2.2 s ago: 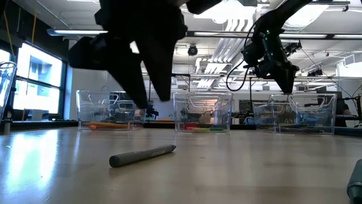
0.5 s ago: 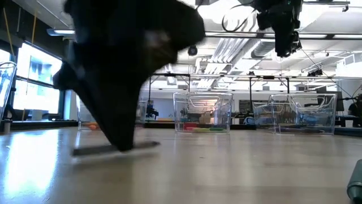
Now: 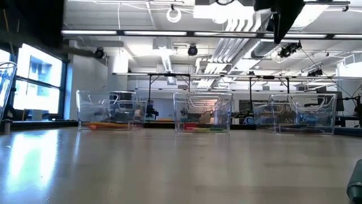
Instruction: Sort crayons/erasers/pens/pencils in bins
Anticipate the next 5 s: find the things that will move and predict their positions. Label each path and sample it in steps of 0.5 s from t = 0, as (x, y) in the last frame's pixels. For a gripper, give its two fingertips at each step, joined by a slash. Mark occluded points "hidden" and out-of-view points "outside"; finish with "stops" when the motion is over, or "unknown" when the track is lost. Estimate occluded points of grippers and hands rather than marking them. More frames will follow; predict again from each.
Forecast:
dark green crayon: (358, 181) (358, 181) (358, 181) (358, 181) (358, 181) (356, 180) (347, 177) (295, 105) hidden hidden hidden
robot's left gripper: (75, 60)/(75, 60) outside outside outside outside outside outside outside outside outside outside
robot's right gripper: (281, 38)/(278, 44) (306, 7)/(294, 18) outside/(306, 7) outside/(328, 76) outside/(338, 138) outside/(358, 188) outside (356, 113)/(355, 113) outside outside outside

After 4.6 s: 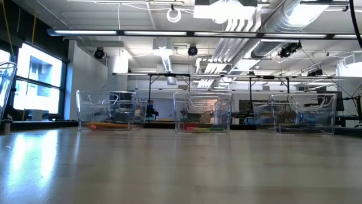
robot's left gripper: outside outside outside outside outside outside outside outside (82, 18)/(82, 18) (83, 33)/(83, 33) (82, 38)/(82, 38)
robot's right gripper: outside outside outside outside outside outside outside (263, 2)/(263, 12) (275, 44)/(275, 53) (275, 68)/(275, 77) (274, 70)/(275, 79)

